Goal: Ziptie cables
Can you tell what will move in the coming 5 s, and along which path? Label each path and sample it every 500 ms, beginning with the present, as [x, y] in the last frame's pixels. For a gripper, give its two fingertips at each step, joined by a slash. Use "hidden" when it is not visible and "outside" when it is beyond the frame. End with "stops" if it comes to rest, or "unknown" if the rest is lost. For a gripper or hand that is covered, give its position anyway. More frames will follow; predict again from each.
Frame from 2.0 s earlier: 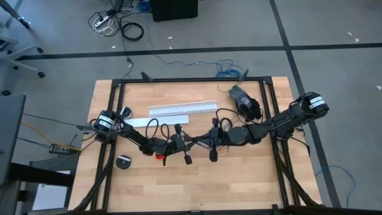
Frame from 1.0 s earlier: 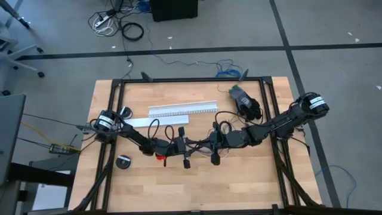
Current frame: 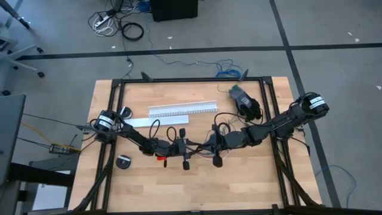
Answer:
robot's left gripper: [202, 145]/[203, 149] [202, 146]/[203, 150] [202, 149]/[202, 154] [201, 150]/[201, 155] [202, 149]/[202, 153] [202, 146]/[203, 150] [202, 146]/[203, 150] [202, 146]/[203, 150] [202, 146]/[203, 151] [188, 132]/[190, 137] [185, 132]/[186, 136]
robot's right gripper: [198, 148]/[198, 148] [199, 150]/[199, 150] [202, 155]/[202, 155] [206, 152]/[206, 152] [205, 153]/[204, 153] [202, 153]/[202, 145] [199, 154]/[198, 146] [199, 150]/[198, 148] stops

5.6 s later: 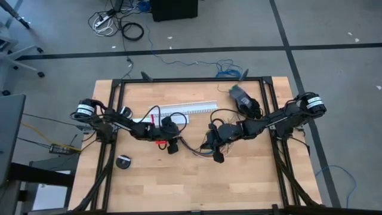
robot's left gripper: [181, 133]/[182, 137] [181, 136]/[182, 140] [180, 137]/[182, 141] [183, 133]/[186, 134] [178, 127]/[181, 128] [172, 131]/[175, 131] [170, 128]/[174, 129] [173, 129]/[176, 129] [176, 128]/[179, 128] [177, 125]/[180, 127] [184, 127]/[188, 129]

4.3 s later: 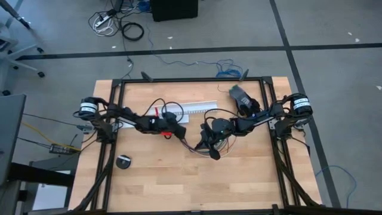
black zip tie: hidden hidden [187, 141] [188, 145] [192, 150] [194, 152] [195, 153] stops
robot's left gripper: [179, 128]/[182, 129] [181, 128]/[184, 129] [185, 127]/[189, 128] [193, 128]/[193, 128] [198, 133]/[198, 133] [199, 138]/[199, 138] [200, 140]/[200, 140] [201, 146]/[201, 146] stops

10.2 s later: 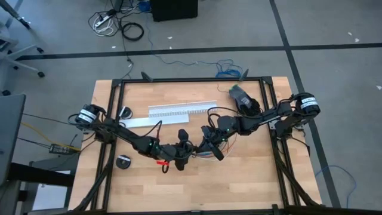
robot's right gripper: [195, 151]/[195, 151] [195, 151]/[195, 150] [198, 156]/[195, 150] [199, 156]/[197, 150] [199, 152]/[196, 146] [197, 151]/[195, 147] [197, 150]/[196, 148] [196, 149]/[196, 149] [195, 146]/[195, 146] [197, 144]/[197, 144] [198, 146]/[196, 140]

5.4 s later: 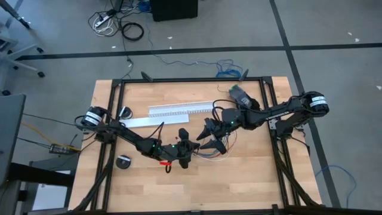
robot's left gripper: [200, 144]/[200, 144] [201, 142]/[201, 142] [201, 141]/[201, 141] [201, 141]/[201, 141] [200, 142]/[200, 142] [199, 145]/[199, 145] [197, 145]/[197, 145] [197, 144]/[197, 145] [195, 143]/[196, 149] [197, 142]/[198, 147] [196, 136]/[198, 142]
robot's right gripper: [200, 148]/[196, 140] [198, 145]/[197, 141] [198, 145]/[198, 145] [198, 144]/[198, 144] [197, 142]/[197, 142] [197, 139]/[197, 139] [196, 136]/[196, 136] [199, 143]/[199, 143] [199, 141]/[199, 141] [197, 139]/[197, 139] [197, 143]/[197, 143]

